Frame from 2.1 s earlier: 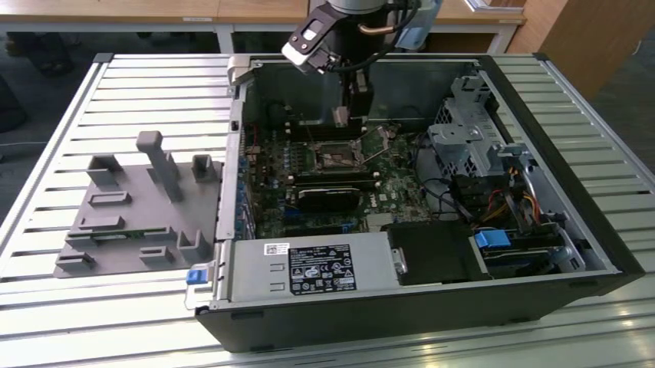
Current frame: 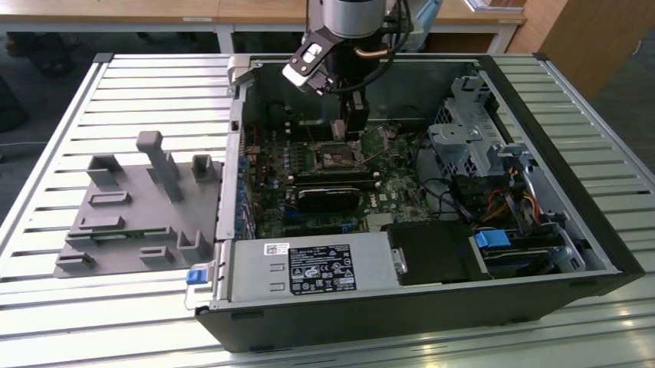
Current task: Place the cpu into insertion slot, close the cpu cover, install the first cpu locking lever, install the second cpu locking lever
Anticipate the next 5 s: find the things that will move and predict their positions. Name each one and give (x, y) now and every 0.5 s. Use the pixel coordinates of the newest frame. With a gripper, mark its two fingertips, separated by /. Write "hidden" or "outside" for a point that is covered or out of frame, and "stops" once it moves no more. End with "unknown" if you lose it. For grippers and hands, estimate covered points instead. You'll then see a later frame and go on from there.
silver CPU chip: (341, 130) (340, 132) (339, 135) (338, 137) (338, 138) (337, 140) (336, 141) (335, 142) (334, 144) stops
gripper: (351, 147)/(346, 129) (350, 150)/(346, 131) (350, 153)/(346, 135) (348, 155)/(344, 137) (348, 156)/(344, 138) (347, 158)/(343, 140) (346, 158)/(342, 140) (345, 159)/(341, 141) (344, 160)/(340, 142) (343, 162)/(340, 145) (342, 165)/(339, 148)

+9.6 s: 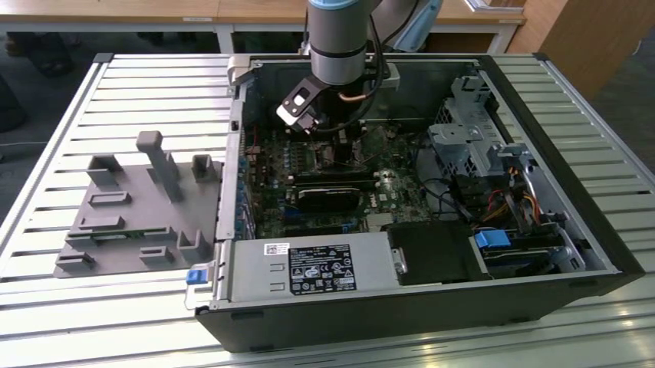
gripper: (339, 172)/(337, 154) (340, 173)/(336, 153) (340, 172)/(336, 152) (340, 171)/(337, 151) (340, 168)/(337, 152) (339, 164)/(337, 155) (338, 161)/(338, 158) stops

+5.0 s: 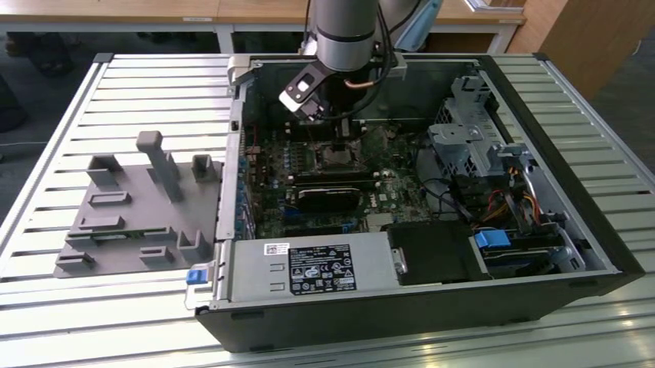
gripper: (338, 156)/(338, 156) (338, 156)/(338, 155) (339, 155)/(339, 155) (339, 154)/(339, 154) (339, 153)/(339, 152) (339, 151)/(339, 151) (339, 149)/(339, 148) (339, 145)/(339, 145) (340, 141)/(340, 141) (341, 134)/(340, 134) (341, 133)/(341, 132)

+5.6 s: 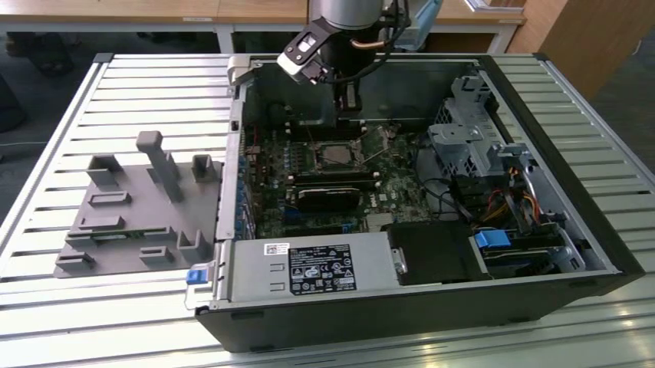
gripper: (342, 136)/(342, 135) (348, 136)/(348, 136) (354, 137)/(354, 137) (362, 138)/(362, 138) (365, 137)/(365, 136) (370, 136)/(370, 136) (373, 135)/(373, 135) (375, 136)/(375, 136) (380, 136)/(379, 136) (383, 136)/(383, 136) (386, 136)/(386, 136)

